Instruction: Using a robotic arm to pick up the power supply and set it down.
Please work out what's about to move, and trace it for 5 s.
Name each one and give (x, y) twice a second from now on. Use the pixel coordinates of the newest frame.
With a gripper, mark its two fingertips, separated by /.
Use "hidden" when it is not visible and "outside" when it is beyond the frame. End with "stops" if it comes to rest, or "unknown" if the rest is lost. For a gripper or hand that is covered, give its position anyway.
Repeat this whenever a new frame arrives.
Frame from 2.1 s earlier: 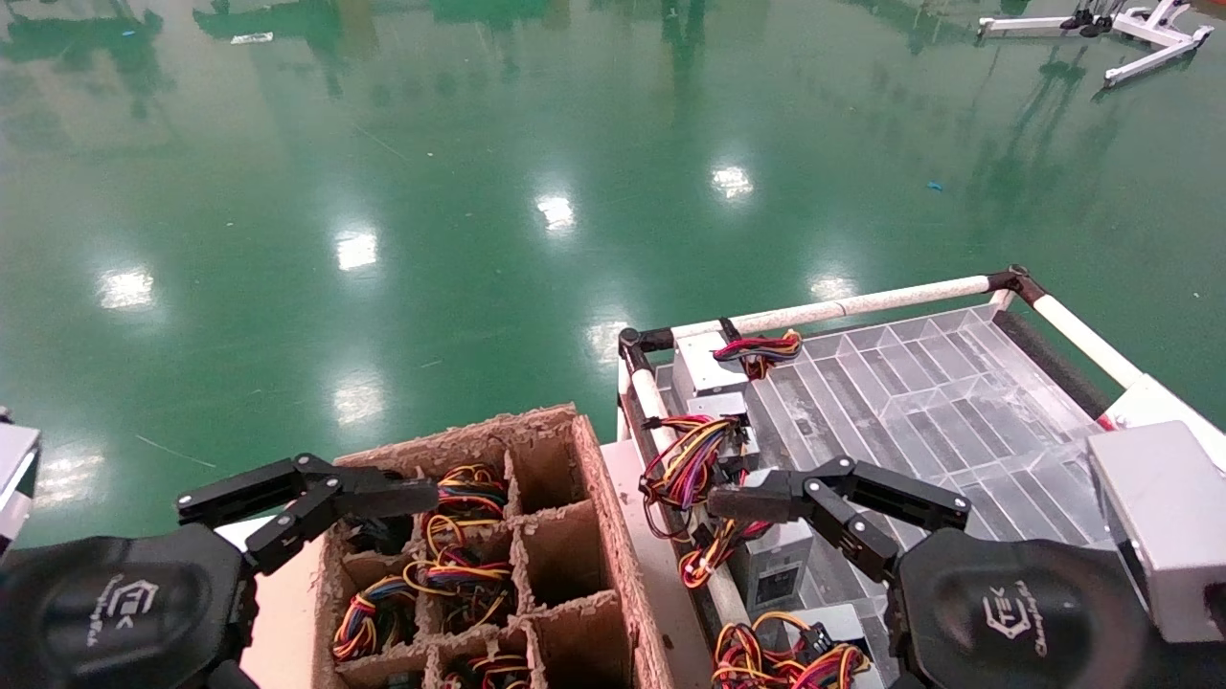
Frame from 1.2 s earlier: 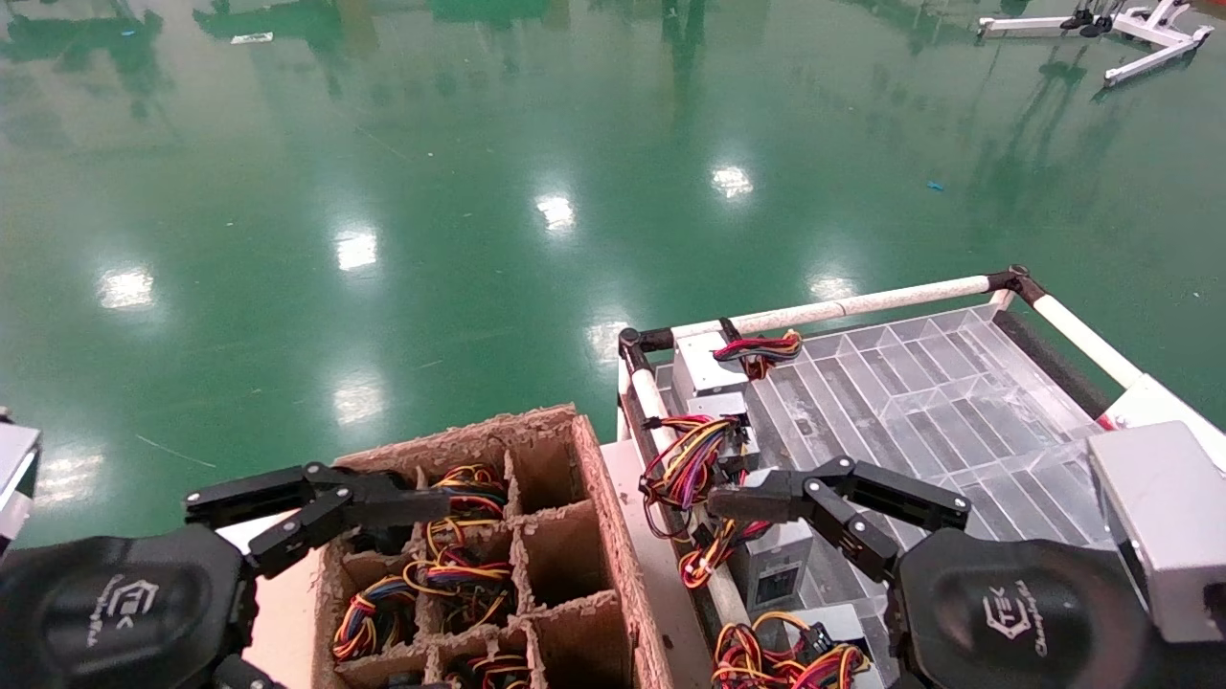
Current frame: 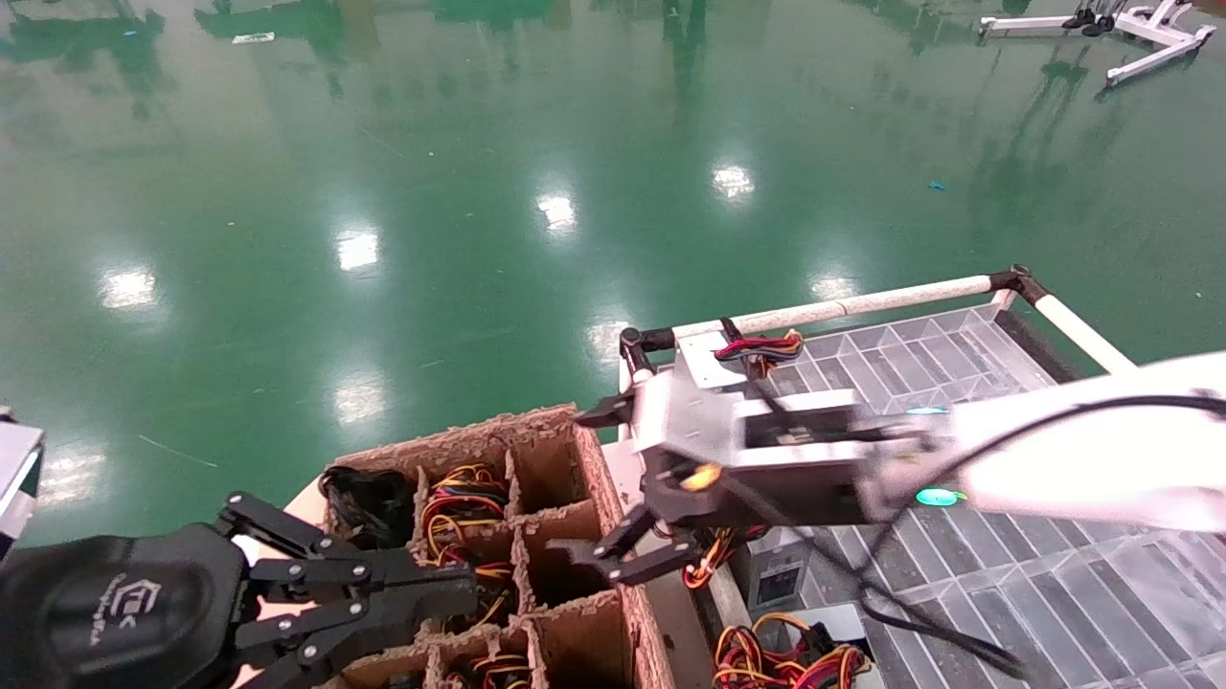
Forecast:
grey power supply with coloured cables: (471, 524) (471, 524) (471, 524) (471, 524) (471, 522) (480, 479) (507, 358) (618, 232) (768, 273) (808, 362) (777, 375)
robot's left gripper: (473, 596)/(472, 571) (473, 588)/(473, 577) (472, 602)/(472, 565) (461, 649)/(461, 528) outside/(443, 501) outside/(436, 493) stops
robot's right gripper: (561, 546)/(576, 449) (495, 540)/(499, 451) (471, 528)/(471, 452) (468, 518)/(470, 473) (473, 516)/(475, 504) (453, 466)/(455, 461) (478, 279)/(480, 274) (622, 114)/(624, 109) (787, 164)/(788, 160) (818, 267)/(819, 263) (786, 279)/(788, 275)

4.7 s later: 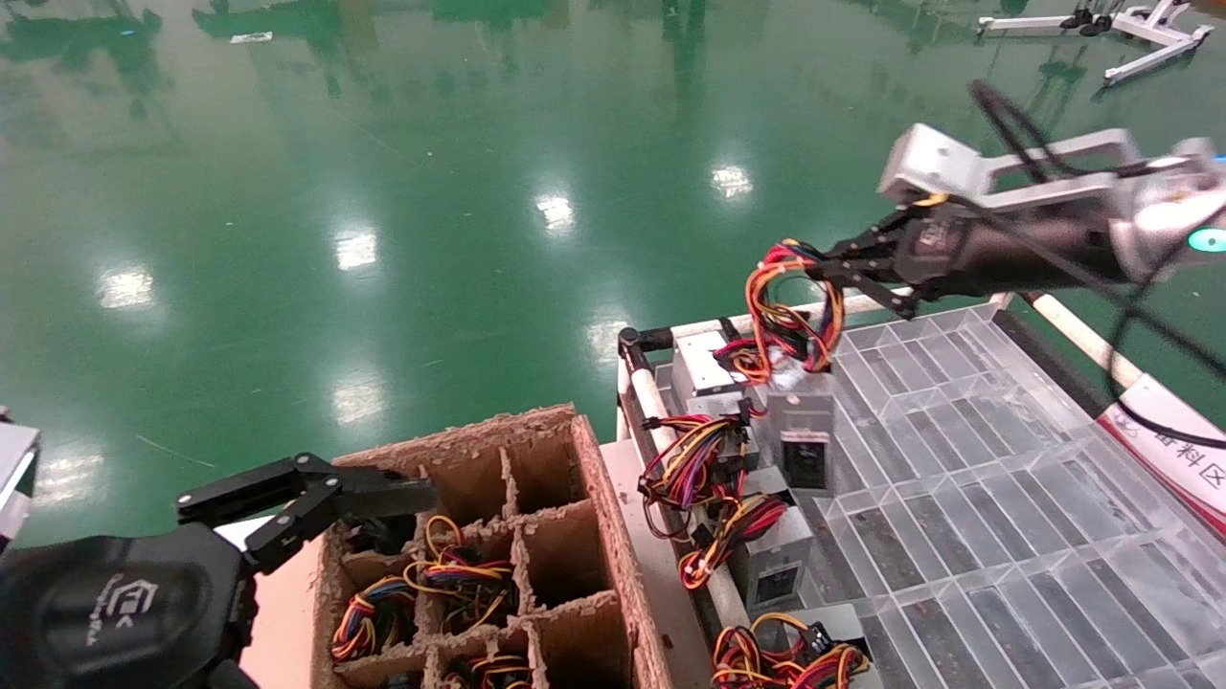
grey power supply with coloured cables: (795, 389) (760, 364) (755, 367) (745, 364) (749, 371) (753, 375) (780, 369) (787, 369) (806, 417) (789, 392) (775, 367)
grey power supply with coloured cables: (722, 371) (707, 366) (699, 367) (693, 369) (690, 369) (690, 369) (697, 367) stops
robot's right gripper: (804, 274)/(805, 270) (772, 286)/(774, 282) (749, 290)/(751, 286) (731, 295)/(733, 291) (752, 305)/(754, 302) (776, 313)/(778, 309) (830, 317)/(833, 313) (843, 324)/(845, 321) (829, 332)/(832, 328) (792, 304)/(794, 301) (790, 292)/(793, 289)

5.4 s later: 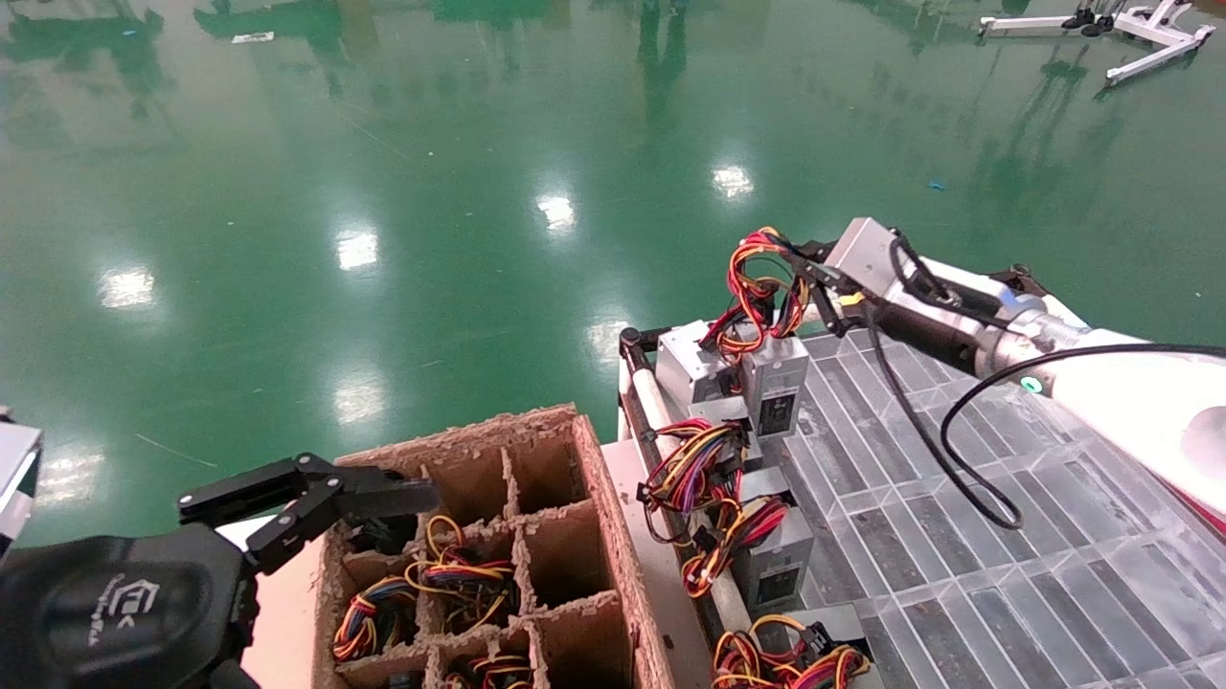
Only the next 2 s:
robot's right gripper: (783, 276)/(785, 273) (789, 301)/(791, 297) (784, 302)/(790, 291) (779, 312)/(800, 279) (755, 324)/(793, 275)

